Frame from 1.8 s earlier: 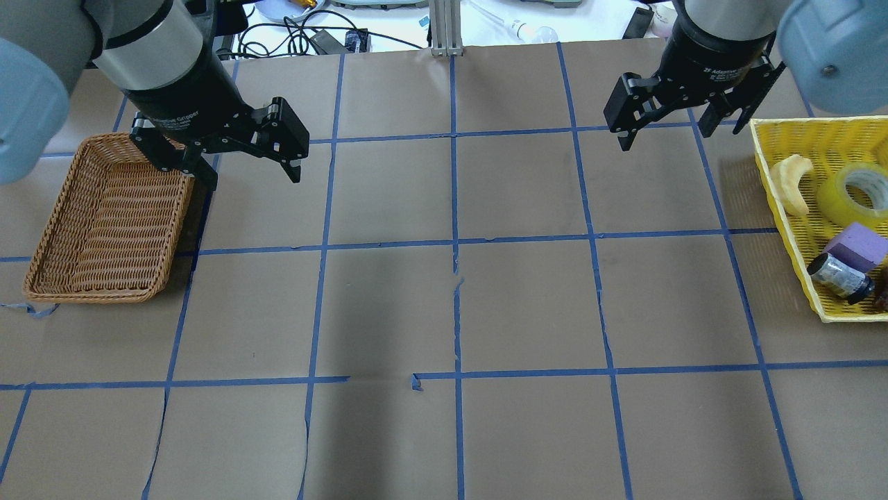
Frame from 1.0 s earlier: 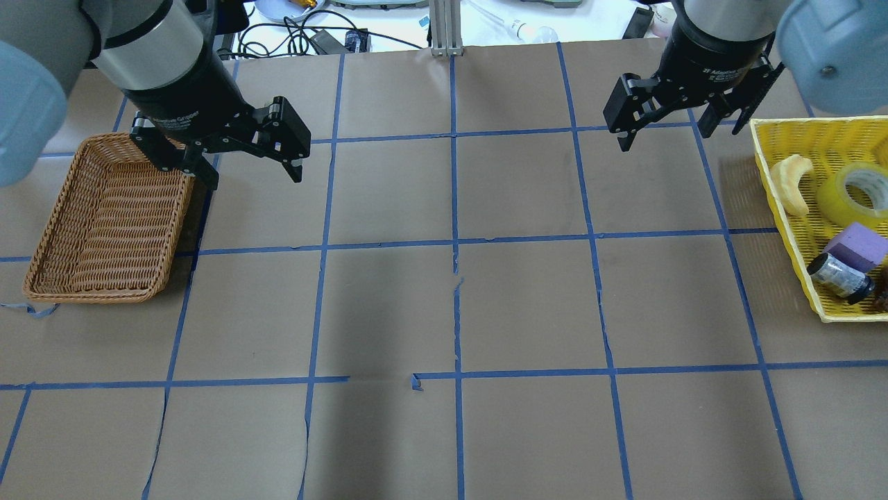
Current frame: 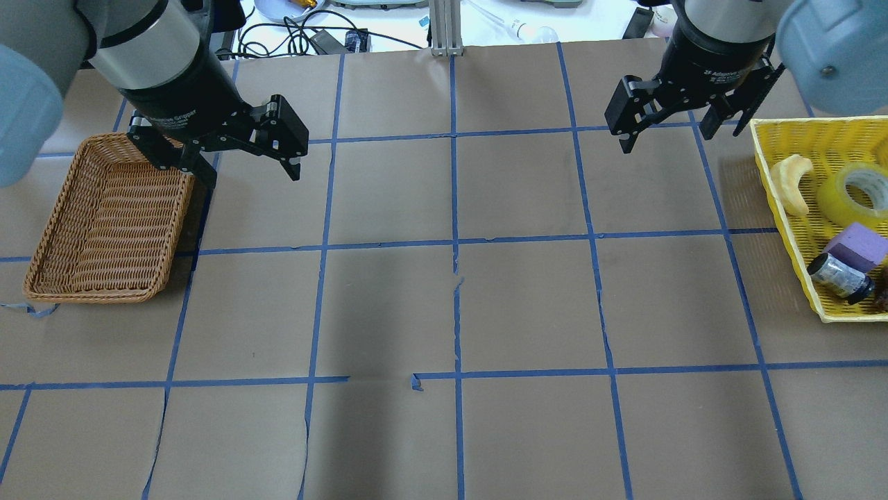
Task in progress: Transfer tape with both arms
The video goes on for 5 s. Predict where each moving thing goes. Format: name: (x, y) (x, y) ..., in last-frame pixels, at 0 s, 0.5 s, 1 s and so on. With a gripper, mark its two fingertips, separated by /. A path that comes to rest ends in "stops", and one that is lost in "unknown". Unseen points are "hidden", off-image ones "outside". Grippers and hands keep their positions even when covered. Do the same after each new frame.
robot's right gripper: (627, 146)/(701, 134) (628, 146)/(702, 134) (622, 145)/(696, 134) (608, 158)/(682, 155) (616, 165)/(692, 163) (634, 168)/(713, 163) (632, 168)/(710, 163) (632, 168)/(710, 164) (668, 165)/(744, 163) (796, 140)/(866, 138) (825, 164)/(882, 159)

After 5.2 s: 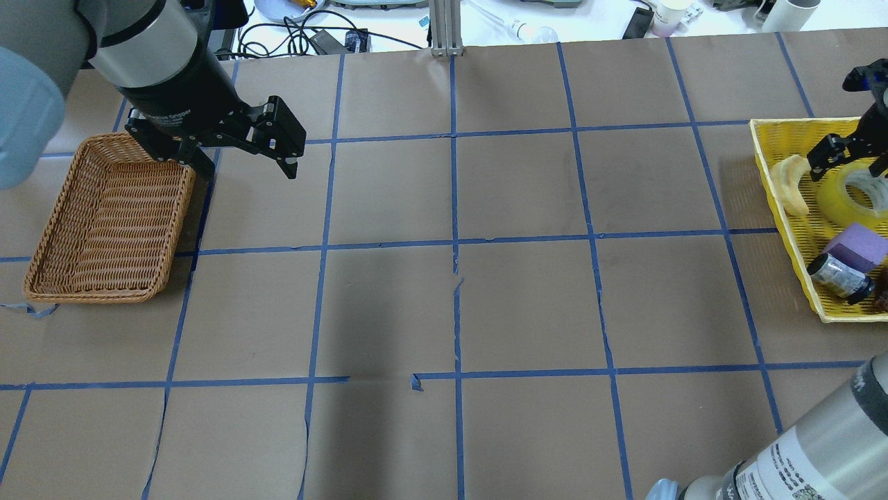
yellow tape roll: (859, 196) (859, 196) (872, 196) (862, 150) (684, 159) (540, 192) (472, 227) (449, 239) stops
robot's left gripper: (216, 174)/(291, 171) (216, 172)/(291, 171) (216, 167)/(288, 170) (214, 171)/(290, 165) (212, 173)/(289, 164) (215, 165)/(289, 167) (210, 171)/(286, 166) (199, 172)/(277, 167) (223, 182)/(295, 176) (331, 230)/(381, 209) (401, 258)/(439, 228)
robot's right gripper: (820, 174)/(875, 170) (823, 192)/(865, 190) (851, 192)/(864, 191) (847, 146)/(862, 144) (645, 135)/(659, 135) (484, 187)/(496, 189) (438, 217)/(449, 220) (420, 229)/(431, 233) (421, 184)/(463, 199) (558, 147)/(622, 154) (609, 162)/(681, 160)

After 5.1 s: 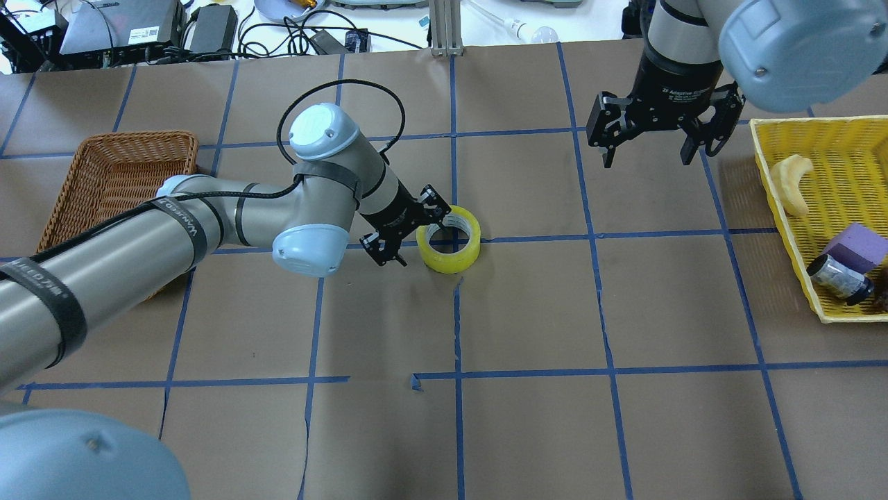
yellow tape roll: (448, 239) (439, 224) (344, 159) (171, 179) (113, 209) (120, 218) stops
robot's left gripper: (404, 259)/(441, 230) (422, 240)/(436, 230) (309, 164)/(321, 162) (136, 170)/(146, 172) (80, 200)/(93, 204) (69, 175)/(110, 188) (115, 128)/(179, 137) (190, 152)/(267, 151) (199, 171)/(277, 170) (208, 170)/(284, 168) (207, 168)/(283, 166)

